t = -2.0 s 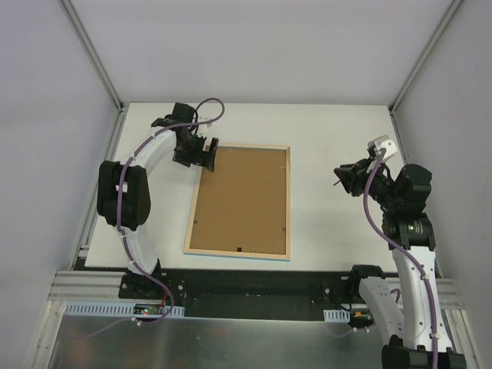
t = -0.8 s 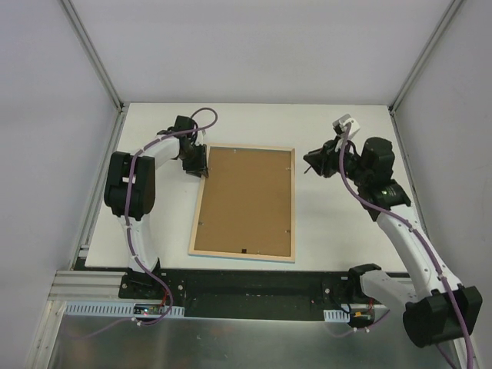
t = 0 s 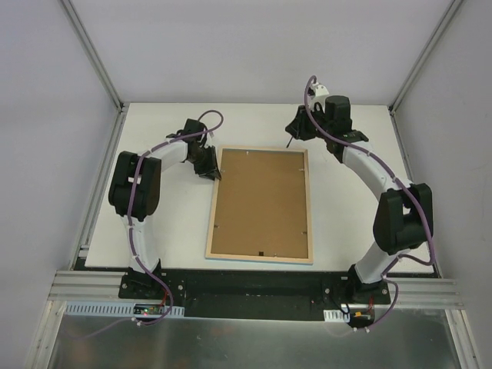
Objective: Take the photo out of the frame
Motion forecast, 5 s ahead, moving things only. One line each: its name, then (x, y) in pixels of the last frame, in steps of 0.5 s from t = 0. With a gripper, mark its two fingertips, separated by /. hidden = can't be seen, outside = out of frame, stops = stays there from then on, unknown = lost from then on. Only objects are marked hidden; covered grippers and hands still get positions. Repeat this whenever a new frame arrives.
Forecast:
wooden picture frame: (262, 203) (266, 203) (269, 203) stops
thin screwdriver: (293, 135) (281, 133) (268, 131) (256, 130) (250, 136) (250, 138) (253, 139) stops
robot's left gripper: (218, 178)/(221, 178) (226, 181)/(229, 180) (224, 155)/(237, 152) (223, 160)/(235, 156) (227, 159)/(239, 156) (228, 161)/(232, 160) stops
robot's right gripper: (286, 128)/(290, 127) (259, 124)/(262, 123) (256, 122)/(260, 120) (250, 126)/(253, 124) (242, 133)/(246, 132) (245, 134)/(249, 132) (249, 135)/(253, 134) (251, 135)/(255, 134) stops

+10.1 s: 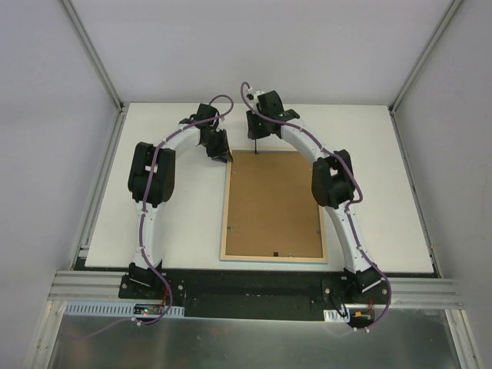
thin screwdriver: (255, 139) (256, 138) (255, 138) (256, 138) (257, 138) (260, 138) (265, 138) (297, 135) (324, 144) (329, 152) (319, 149)
robot's left gripper: (229, 162)/(232, 161) (229, 162)/(232, 161) (229, 162)/(232, 161) (229, 162)/(232, 161) (229, 162)/(232, 161) (229, 162)/(232, 161) (230, 162)/(232, 161) (229, 162)/(232, 162) (222, 162)/(231, 159) (225, 143)/(242, 140) (264, 157)/(276, 164)
robot's right gripper: (250, 136)/(254, 135) (250, 135)/(254, 134) (250, 135)/(254, 134) (253, 135)/(256, 133) (254, 135)/(258, 134) (256, 135)/(260, 134) (261, 135)/(265, 134) (278, 132)/(282, 131) (330, 136)/(334, 136) (325, 144)/(329, 144) (311, 136)/(313, 138)

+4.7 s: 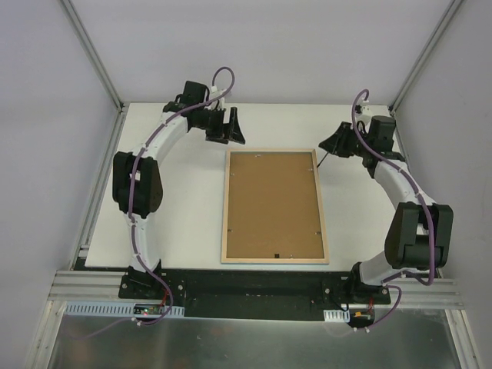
thin screwdriver: (327, 153) (314, 146) (304, 147) (300, 152) (297, 158) (295, 164) (304, 162) (313, 161) (321, 159) (317, 157) (315, 156)
robot's left gripper: (230, 142)/(245, 142) (277, 160)/(286, 168) (286, 165)/(293, 171) (293, 167)/(293, 167) (287, 178)/(288, 178) (288, 181)/(288, 181) (287, 182)/(288, 183) (257, 165)/(269, 173) (244, 171)/(260, 184) (254, 170)/(270, 185) (250, 179)/(268, 186)
robot's right gripper: (320, 144)/(323, 145) (306, 135)/(307, 137) (292, 139)/(293, 141) (287, 143)/(288, 144) (289, 156)/(291, 159) (288, 162)/(289, 164) (286, 163)/(287, 164) (306, 158)/(310, 157) (316, 155)/(320, 153) (313, 148)/(317, 147) (313, 149)/(317, 149)

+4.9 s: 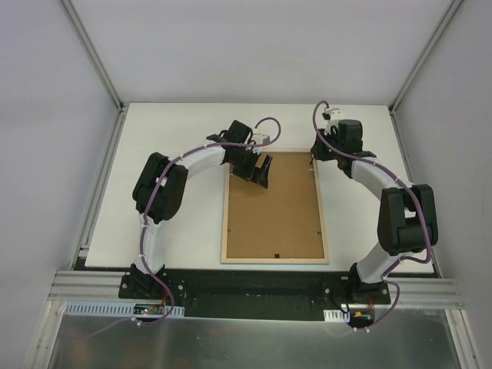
thin screwdriver: (314, 155) (315, 158) (316, 161) (314, 161) (313, 161) (311, 163) (310, 164) (310, 166) (311, 165) (313, 164) (315, 163)
robot's left gripper: (250, 180)/(267, 187) (252, 179)/(269, 183) (251, 179)/(267, 180) (251, 179)/(267, 180) (251, 179)/(267, 180) (251, 179)/(267, 180) (251, 179)/(267, 180) (253, 179)/(267, 180) (250, 179)/(266, 181) (224, 165)/(244, 171) (219, 176)/(235, 179)
robot's right gripper: (312, 150)/(316, 149) (314, 150)/(318, 150) (313, 157)/(317, 157) (311, 156)/(315, 155) (309, 157)/(313, 155) (305, 157)/(308, 155) stops

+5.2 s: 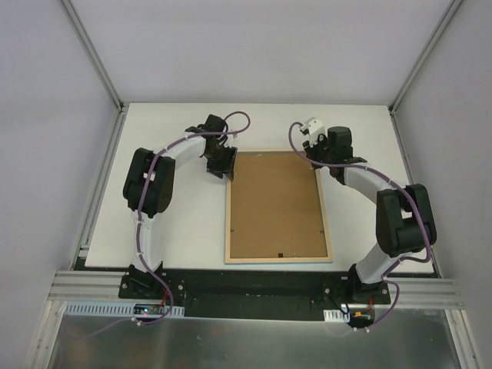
robot's left gripper: (223, 177)/(232, 179) (228, 178)/(232, 179) (229, 177)/(232, 177) (230, 177)/(233, 177) (230, 177)/(234, 177) (231, 177)/(235, 177) stops
robot's right gripper: (307, 156)/(311, 153) (306, 160)/(310, 157) (303, 161)/(306, 157) (303, 165)/(306, 161) (304, 162)/(306, 158) (302, 159)/(304, 155) (300, 156)/(303, 153) (301, 152)/(304, 148) (304, 147)/(307, 144) (303, 147)/(307, 144) (307, 140)/(311, 137)

